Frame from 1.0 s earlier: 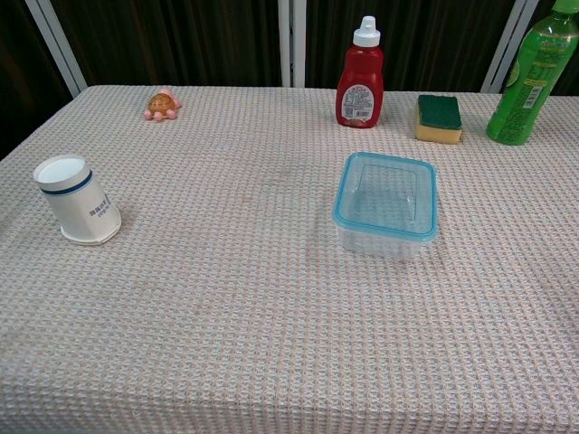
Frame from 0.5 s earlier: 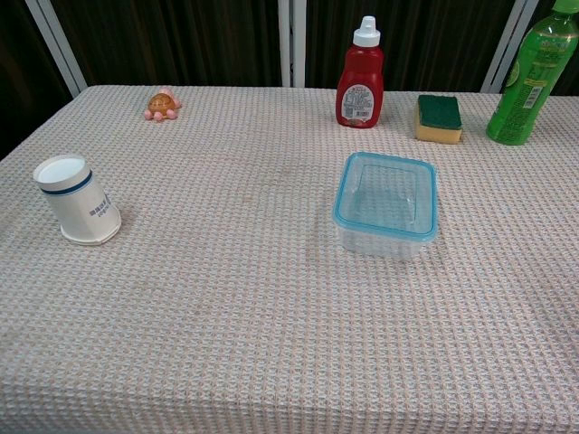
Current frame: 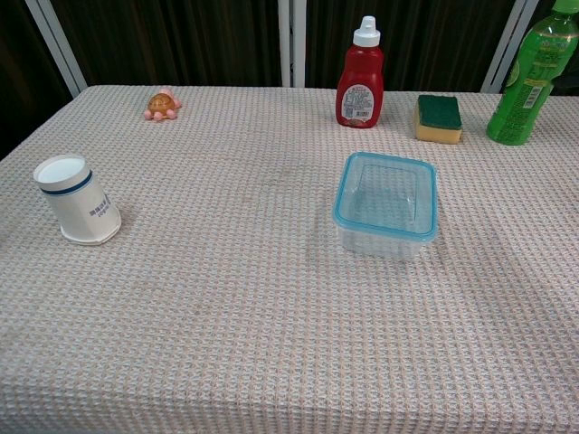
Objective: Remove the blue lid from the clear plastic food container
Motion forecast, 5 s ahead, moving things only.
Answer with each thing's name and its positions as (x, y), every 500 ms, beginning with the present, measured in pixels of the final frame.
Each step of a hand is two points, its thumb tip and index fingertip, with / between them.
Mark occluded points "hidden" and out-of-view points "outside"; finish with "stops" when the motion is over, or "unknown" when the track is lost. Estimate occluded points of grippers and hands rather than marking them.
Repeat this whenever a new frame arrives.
blue plastic lid: (386, 195) (366, 192) (333, 188) (330, 189) (330, 189) (333, 195) stops
clear plastic food container: (384, 211) (363, 208) (331, 203) (329, 203) (329, 203) (331, 209) stops
left robot hand: outside outside outside outside outside outside (13, 212)/(91, 91) (170, 225)/(250, 132) (257, 224)/(326, 143) (279, 228)/(338, 154) (283, 236)/(342, 163)
right robot hand: outside (408, 223)/(358, 117) (309, 224)/(253, 121) (316, 196)/(271, 120) (364, 155)/(330, 144) (408, 168)/(369, 166) (433, 123)/(410, 101) (517, 112)/(497, 78) (537, 124)/(517, 88) (540, 137)/(519, 100) (530, 161)/(507, 125)

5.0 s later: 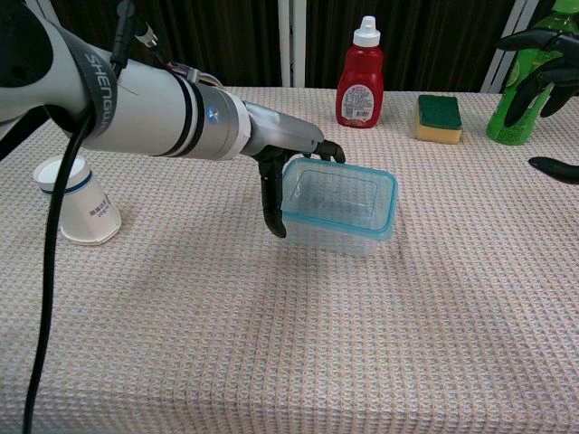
blue plastic lid: (334, 197) (337, 197) (336, 197) (336, 196) (335, 192) (334, 189) (335, 188) (329, 187) (332, 168) (338, 145) (369, 119)
clear plastic food container: (332, 211) (335, 211) (334, 211) (334, 211) (334, 210) (331, 209) (330, 212) (325, 212) (316, 209) (303, 205) (290, 208)
left robot hand: (283, 236)/(342, 163) (288, 235)/(333, 166) (287, 237)/(331, 167) (286, 239)/(330, 167) (284, 238)/(332, 167) (281, 238)/(328, 168) (280, 241)/(328, 169) (277, 240)/(328, 165) (269, 237)/(325, 156) (248, 216)/(305, 129) (216, 193)/(271, 107)
right robot hand: (530, 161)/(507, 125) (438, 229)/(414, 187) (394, 247)/(361, 178) (371, 241)/(336, 175) (373, 231)/(344, 167) (373, 222)/(357, 174) (356, 218)/(352, 178) (348, 222)/(362, 192) (349, 180)/(406, 174) (356, 154)/(418, 158) (387, 136)/(442, 146)

